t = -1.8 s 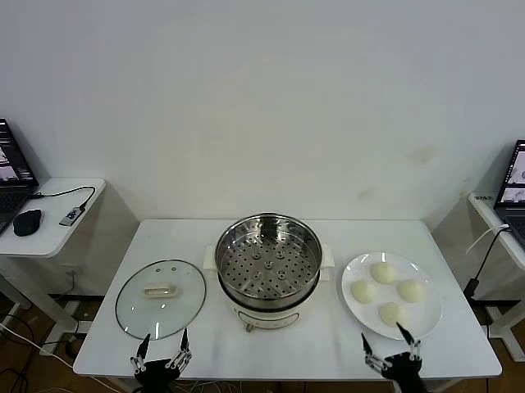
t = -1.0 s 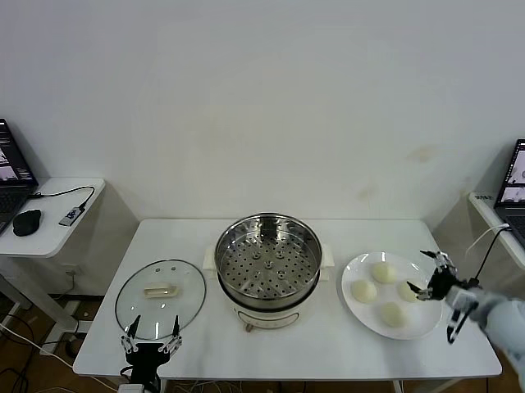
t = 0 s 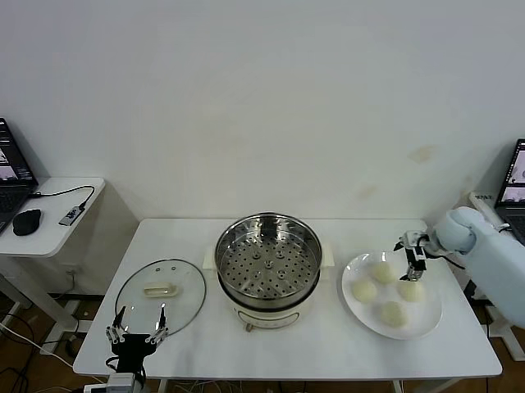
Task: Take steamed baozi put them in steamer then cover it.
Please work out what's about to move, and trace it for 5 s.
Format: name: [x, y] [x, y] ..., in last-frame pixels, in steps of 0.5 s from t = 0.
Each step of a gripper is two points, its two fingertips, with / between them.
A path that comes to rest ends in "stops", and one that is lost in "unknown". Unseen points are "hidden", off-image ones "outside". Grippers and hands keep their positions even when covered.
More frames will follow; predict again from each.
white baozi: [383, 273] [383, 273] [383, 272] [385, 268] [376, 241] [330, 216] [283, 224] [262, 237] stops
robot's left gripper: [126, 306]/[164, 307] [123, 304]/[161, 305] [121, 303]/[160, 304] [121, 302]/[160, 303] [125, 298]/[163, 300] [118, 295]/[157, 296] [112, 295]/[152, 296] [112, 293]/[152, 295] [112, 293]/[152, 294] [106, 289]/[147, 290] [111, 285]/[152, 288]
robot's right gripper: [395, 254]/[400, 281] [386, 260]/[392, 286] [384, 262]/[389, 284] [387, 259]/[391, 277] [378, 222]/[382, 242] [314, 204]/[323, 223] [264, 219]/[280, 233] [256, 233]/[275, 242] [256, 232]/[281, 241] [272, 216]/[297, 235] [343, 219]/[358, 248]

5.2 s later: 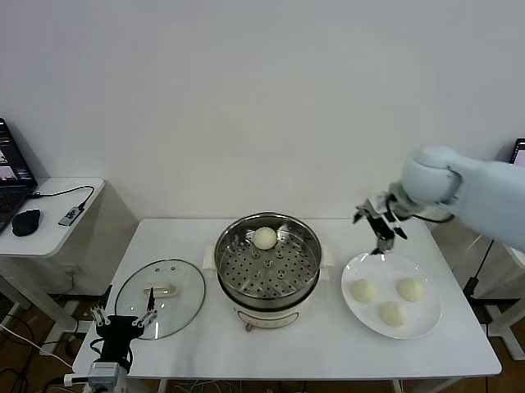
white baozi: [363, 291] [363, 291] [363, 291] [363, 291] [363, 289] [369, 281] [359, 244] [310, 215] [262, 242] [247, 255] [240, 259]
robot's left gripper: [113, 285]/[154, 287] [117, 289]/[158, 291] [114, 289]/[155, 292] [112, 288]/[153, 290] [112, 288]/[153, 290] [113, 286]/[154, 288] [112, 280]/[154, 283] [104, 275]/[147, 277] [99, 273]/[142, 274] stops
robot's right gripper: [366, 231]/[379, 262] [380, 263]/[389, 293] [371, 274]/[379, 303] [363, 276]/[370, 303] [362, 280]/[367, 300] [370, 274]/[374, 291] [359, 224]/[363, 242] [297, 205]/[301, 225] [260, 238]/[263, 257] [245, 247]/[247, 266] [242, 245]/[245, 270]

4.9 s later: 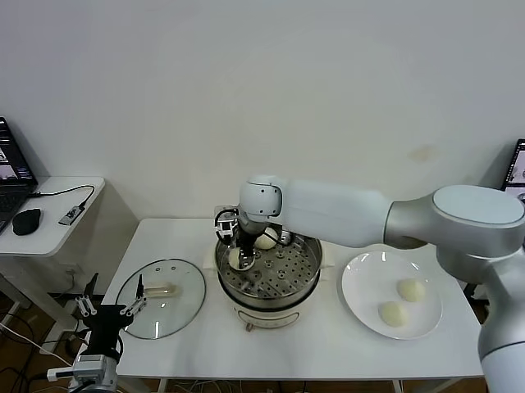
white baozi: [393, 314] [393, 314] [393, 314] [393, 314] [393, 314] [393, 314] [393, 314] [393, 303] [394, 278] [358, 227] [300, 241]
robot's right gripper: [241, 247]/[243, 269] [263, 228]/[270, 257] [343, 233]/[355, 263] [391, 271]/[402, 302] [402, 293]/[412, 324] [397, 302]/[406, 333] [395, 305]/[402, 330] [396, 306]/[401, 323] [397, 275]/[402, 293] [352, 219]/[357, 238] [291, 234]/[301, 251]

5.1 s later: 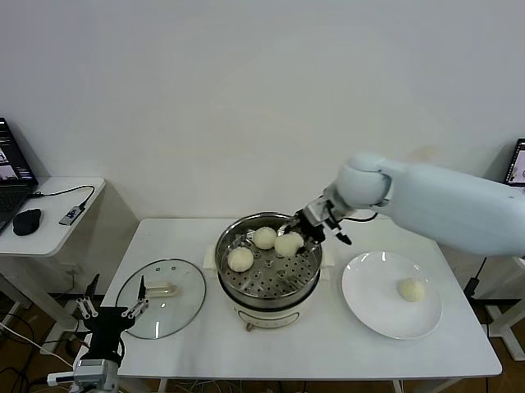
white baozi: [288, 244] [267, 266] [267, 282] stops
white baozi: [411, 290] [411, 290] [411, 290] [411, 290] [411, 290] [411, 290] [411, 290] [411, 290] [411, 290] [406, 283] [379, 255]
robot's right gripper: [284, 238]/[295, 255] [262, 261]/[279, 274] [261, 277]/[280, 286] [262, 263]/[293, 277] [293, 223]/[317, 249] [362, 226]/[375, 256] [402, 251]/[410, 281] [413, 269]/[420, 298] [409, 275]/[415, 301] [411, 280]/[416, 300] [412, 276]/[416, 292]

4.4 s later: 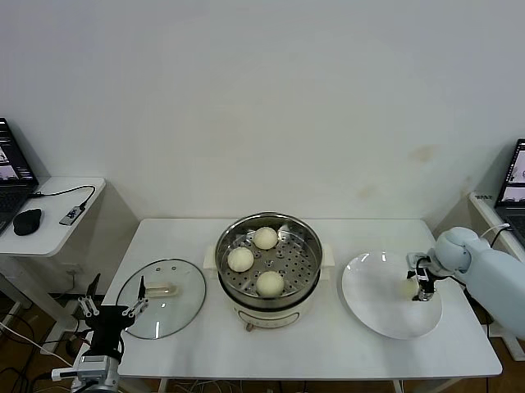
white baozi: [411, 289] [384, 261] [358, 233] [331, 215] [305, 238] [289, 253] [289, 257] stops
robot's left gripper: [100, 273]/[143, 275] [100, 271]/[143, 273] [105, 270]/[147, 272] [101, 269]/[143, 272] [99, 272]/[141, 275] [99, 274]/[141, 276] [99, 273]/[141, 275] [102, 270]/[143, 272] [112, 272]/[153, 275] [118, 275]/[157, 281] [136, 279]/[159, 298]
robot's right gripper: [411, 279]/[416, 301] [412, 280]/[416, 295] [389, 238]/[392, 255] [324, 203]/[326, 221] [291, 229]/[293, 246] [290, 249]/[292, 266] [291, 242]/[295, 270] [298, 224]/[298, 255] [308, 201]/[294, 231] [361, 203]/[331, 221] [470, 248]/[428, 249]

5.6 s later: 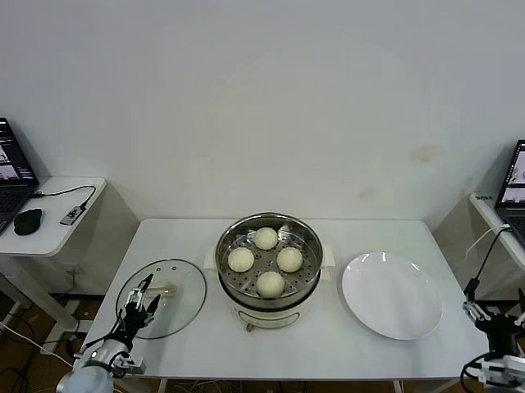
glass lid with cream handle: [161, 299] [161, 299] [159, 297] [157, 295] [143, 284] [144, 265] [186, 253] [230, 250] [259, 249] [263, 252] [267, 254]
robot's left gripper: [152, 275]/[161, 295] [154, 263]/[161, 284] [154, 262]/[159, 277] [156, 271]/[158, 274] [143, 260]/[144, 261] [126, 230]/[127, 233] [182, 219]/[183, 221] [231, 215]/[232, 217] [260, 214]/[260, 217] [268, 218]/[269, 220] [267, 221]/[268, 224]
robot's right gripper: [520, 287]/[473, 280] outside/[481, 292] outside/[480, 297] outside/[478, 298] [511, 302]/[464, 298] [498, 303]/[452, 300] [482, 301]/[439, 299] [469, 300]/[427, 300] [463, 301]/[422, 302] stops

